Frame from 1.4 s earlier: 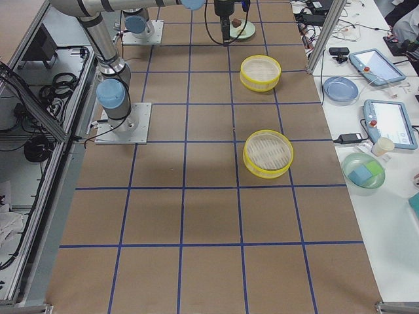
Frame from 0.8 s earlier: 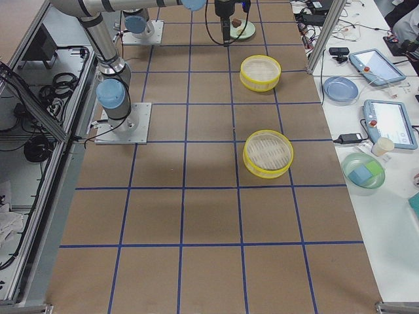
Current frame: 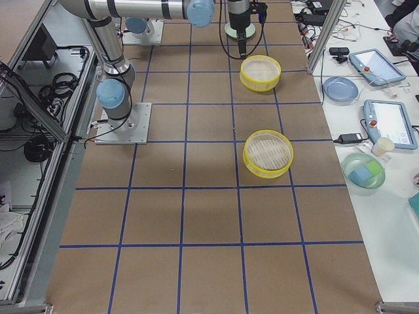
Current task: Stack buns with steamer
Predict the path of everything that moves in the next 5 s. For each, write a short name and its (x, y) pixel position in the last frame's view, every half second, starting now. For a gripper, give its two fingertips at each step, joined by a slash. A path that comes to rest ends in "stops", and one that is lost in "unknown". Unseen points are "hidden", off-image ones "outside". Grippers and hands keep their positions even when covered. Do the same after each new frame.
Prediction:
yellow steamer tray: (268, 154) (268, 154) (268, 154) (268, 154) (268, 154) (267, 154) (266, 150) (265, 145) (263, 140) (262, 130) (260, 115)
white bun: hidden hidden hidden (240, 31) (240, 31) (244, 28) (250, 29) (254, 38) (258, 48) hidden hidden
robot's left gripper: outside outside/(226, 1) (234, 9)/(236, 17) (239, 22)/(241, 30) (241, 29)/(243, 36) (242, 32)/(242, 35) (253, 25)/(253, 26) (264, 33)/(264, 33) (263, 47)/(263, 47) (260, 56)/(261, 56) (258, 56)/(263, 56)
robot's right gripper: (244, 47)/(244, 60) (260, 90)/(261, 105) (273, 135)/(275, 153) (268, 159)/(271, 176) (268, 165)/(271, 180) (268, 169)/(271, 177) (269, 172)/(270, 175) (270, 170)/(270, 171) (266, 161)/(266, 162) (264, 152)/(264, 153) (262, 133)/(261, 135)

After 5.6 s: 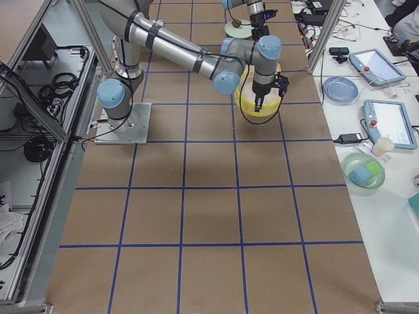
yellow steamer tray: (258, 96) (258, 73) (260, 68) (262, 64) (262, 64) stops
brown bun: (236, 23) hidden hidden hidden hidden hidden hidden (242, 18) (246, 14) stops
robot's left gripper: (259, 48)/(267, 48) (257, 23)/(262, 26) (246, 10)/(247, 17) (237, 13)/(235, 20) (239, 16)/(236, 22) (239, 22)/(236, 26) (239, 25)/(238, 27) (244, 21)/(243, 22) (248, 15)/(248, 16) (251, 14)/(251, 14) (251, 14)/(252, 14)
robot's right gripper: (257, 110)/(257, 111) (254, 87)/(253, 88) (256, 71)/(255, 72) (259, 75)/(259, 76) (260, 72)/(259, 73) (260, 75)/(260, 77) (263, 75)/(263, 76) (263, 77)/(263, 78) (262, 75)/(261, 77) (262, 75)/(261, 76) (264, 73)/(263, 76)

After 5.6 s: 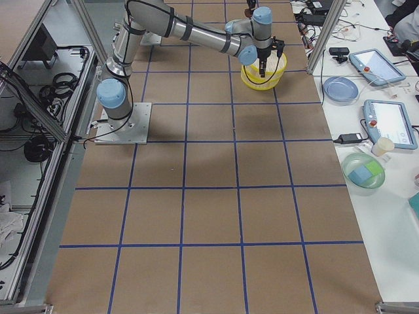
brown bun: (249, 12) hidden hidden (257, 15) (261, 22) (261, 32) (261, 42) (272, 52) (279, 58) stops
robot's left gripper: (251, 15)/(252, 15) (251, 15)/(252, 16) (252, 15)/(252, 16) (257, 16)/(258, 17) (265, 23)/(266, 23) (264, 36)/(265, 35) (261, 42)/(264, 41) (259, 40)/(269, 36) (258, 32)/(268, 29) (252, 14)/(255, 16) outside
robot's right gripper: (264, 71)/(263, 77) (264, 64)/(263, 71) (252, 47)/(251, 58) (235, 31)/(234, 43) (230, 28)/(228, 40) (233, 27)/(232, 39) stops

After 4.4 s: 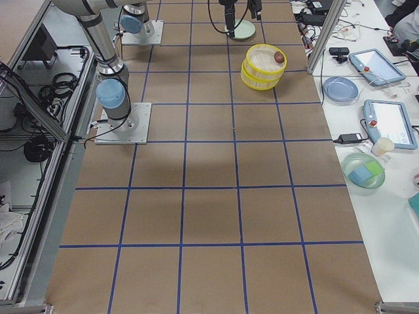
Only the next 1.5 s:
robot's left gripper: (254, 21)/(260, 22) outside/(244, 2) outside outside
robot's right gripper: (234, 27)/(233, 38) (231, 25)/(231, 37) (233, 32)/(234, 44) (234, 37)/(236, 48)

